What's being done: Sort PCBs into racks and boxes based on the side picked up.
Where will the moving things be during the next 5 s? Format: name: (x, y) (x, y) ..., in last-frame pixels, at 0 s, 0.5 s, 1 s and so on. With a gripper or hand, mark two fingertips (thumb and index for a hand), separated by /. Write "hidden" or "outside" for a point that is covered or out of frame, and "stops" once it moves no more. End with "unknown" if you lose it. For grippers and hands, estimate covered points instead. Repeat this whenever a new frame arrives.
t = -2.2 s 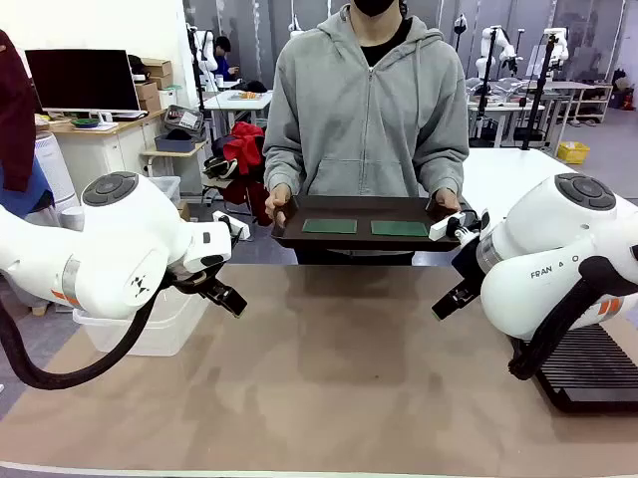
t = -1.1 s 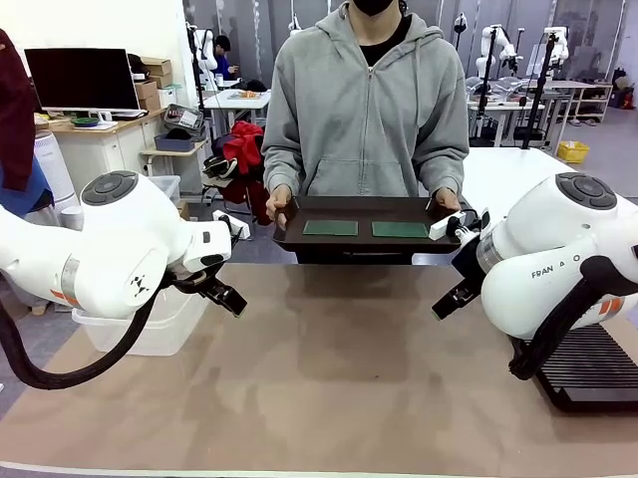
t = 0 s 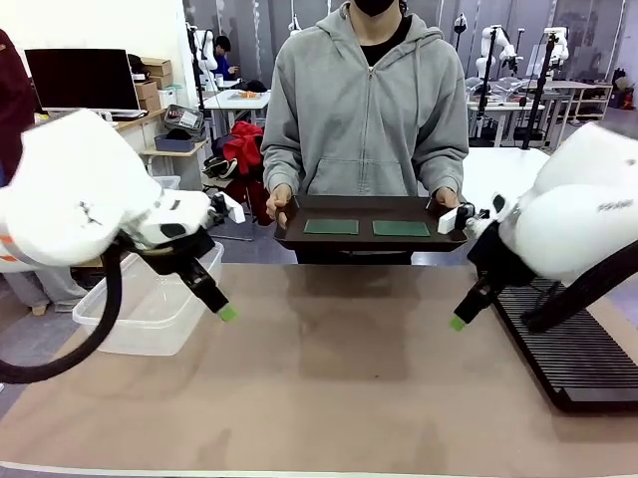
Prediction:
robot's left gripper: (229, 317)/(211, 291) (199, 267)/(191, 234) (163, 241)/(150, 211) (167, 242)/(155, 211) (163, 246)/(154, 215) (139, 217)/(131, 188) (122, 207)/(111, 179) (123, 198)/(109, 168) (121, 185)/(105, 155) stops
robot's right gripper: (481, 301)/(459, 325) (534, 247)/(522, 269) (589, 206)/(576, 228) (582, 210)/(570, 233) (593, 205)/(581, 224) (625, 180)/(619, 201) outside outside outside outside outside

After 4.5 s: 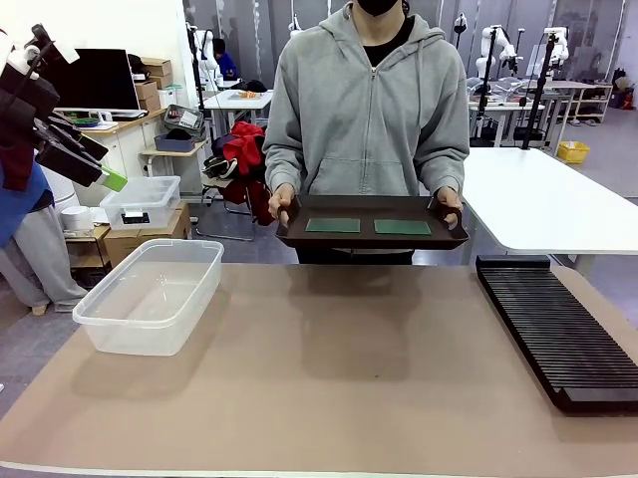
green circuit board: (403, 227) (403, 226) (402, 220) (397, 205) (423, 166) (477, 141) (480, 165) (478, 170) (482, 174) (488, 176) (493, 177)
green circuit board: (333, 225) (334, 223) (334, 218) (329, 214) (314, 217) (292, 213) (281, 215) (285, 218) (295, 220) (305, 220) (314, 221)
dark brown tray: (371, 222) (371, 221) (371, 215) (366, 212) (349, 215) (325, 211) (314, 213) (318, 217) (328, 219) (340, 219) (350, 219)
hand on the left: (284, 203)/(276, 217) (290, 206)/(277, 216) (294, 207)/(278, 214) (290, 205)/(275, 212) (279, 205)/(261, 211) (258, 203)/(239, 207) (247, 205)/(228, 208) (252, 207)/(233, 210) (261, 208)/(242, 212) (270, 208)/(252, 212) (277, 209)/(259, 213)
hand on the right: (442, 199)/(461, 211) (442, 199)/(461, 211) (425, 200)/(439, 212) (395, 195)/(401, 204) (424, 157)/(421, 164) (477, 133)/(472, 145) (472, 157)/(482, 166) (470, 163)/(482, 170) (473, 165)/(486, 172) (480, 167)/(492, 173) (485, 168)/(497, 174)
robot's right gripper: outside outside outside outside outside outside outside outside outside outside (632, 177)/(624, 187)

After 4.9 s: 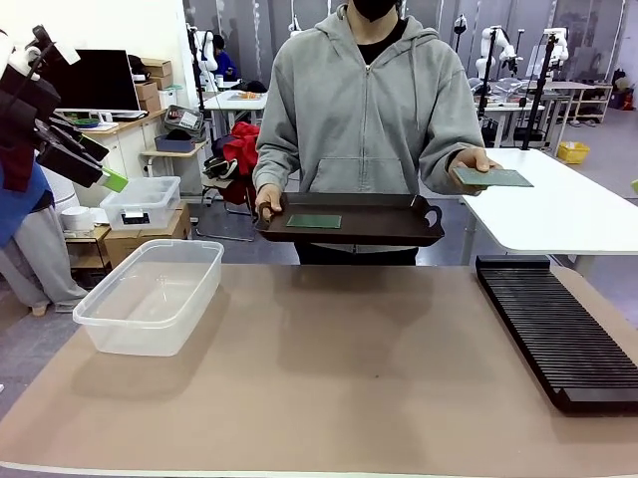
robot's right gripper: outside/(633, 187) (600, 196)/(595, 180) (592, 203)/(585, 181) (578, 198)/(572, 170) (540, 189)/(535, 154) (517, 186)/(518, 148) (513, 185)/(521, 143) (507, 185)/(513, 155) (506, 176)/(511, 160) (509, 171)/(510, 168) (511, 170)/(512, 169)

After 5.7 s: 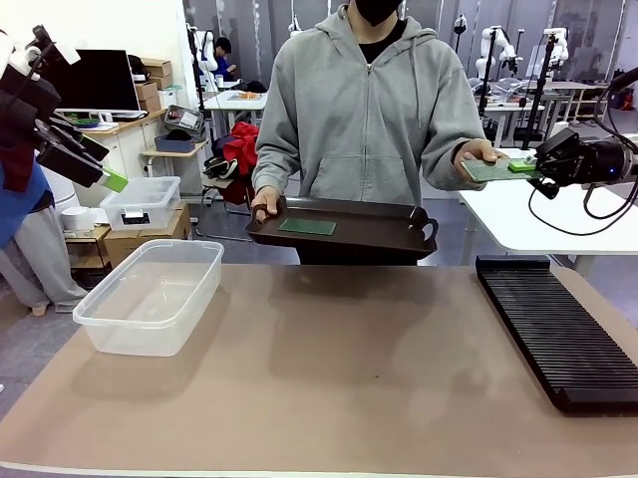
green circuit board: (500, 170) (501, 170) (501, 170) (528, 173) (565, 180) (578, 191) (576, 200) (572, 209) (571, 226) (565, 236) (557, 245)
green circuit board: (307, 227) (298, 231) (298, 228) (311, 226) (322, 226) stops
dark brown tray: (342, 227) (333, 231) (333, 228) (347, 225) (359, 223) stops
hand on the left: (273, 212)/(254, 216) (261, 216)/(242, 220) (260, 214)/(241, 218) (273, 213)/(255, 218) (285, 213)/(266, 219) (287, 212)/(266, 218) stops
hand on the right: (492, 159)/(505, 161) (486, 158)/(485, 193) (441, 195)/(451, 219) (428, 213)/(445, 224) (437, 211)/(455, 220) (437, 208)/(456, 220) stops
robot's right gripper: (512, 170)/(512, 169) (512, 170)/(512, 169) (512, 170)/(512, 169) (522, 169)/(523, 168) (584, 176)/(585, 175) (590, 197)/(591, 197) (586, 201)/(587, 201) (584, 206)/(584, 206) (580, 226)/(581, 226) (571, 245)/(571, 246) (557, 251)/(557, 252)

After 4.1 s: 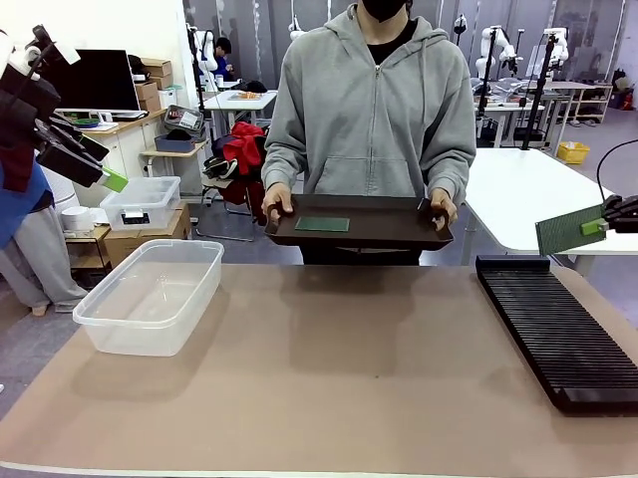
green circuit board: (571, 230) (563, 238) (555, 246) (550, 253) (551, 258) (547, 264) (541, 271) (540, 274) (539, 275) stops
robot's right gripper: (581, 229)/(582, 230) (567, 247)/(567, 248) (557, 251)/(558, 252) (560, 250)/(560, 251) (560, 255)/(561, 255) (556, 263)/(556, 264) (548, 270)/(549, 271) (547, 274)/(548, 274) (545, 276)/(545, 276) stops

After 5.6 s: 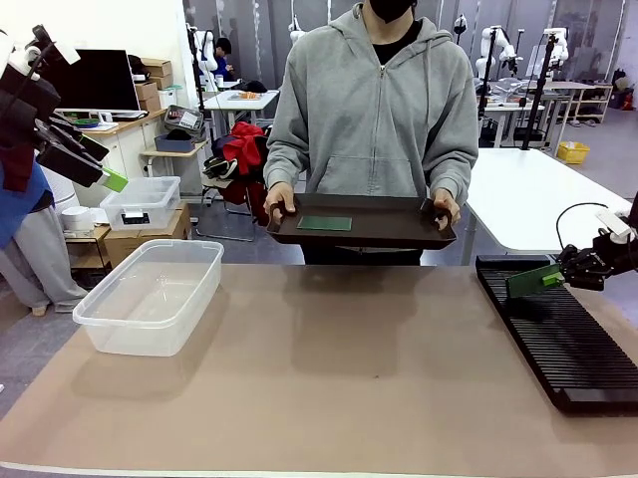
robot's right gripper: (543, 281)/(543, 282) (543, 282)/(544, 283) (543, 286)/(553, 297) (544, 279)/(564, 303) (548, 272)/(570, 298) (555, 257)/(576, 283) (557, 255)/(577, 280) (556, 255)/(577, 281) (556, 254)/(577, 280) (552, 219)/(573, 242) (567, 180)/(583, 199)

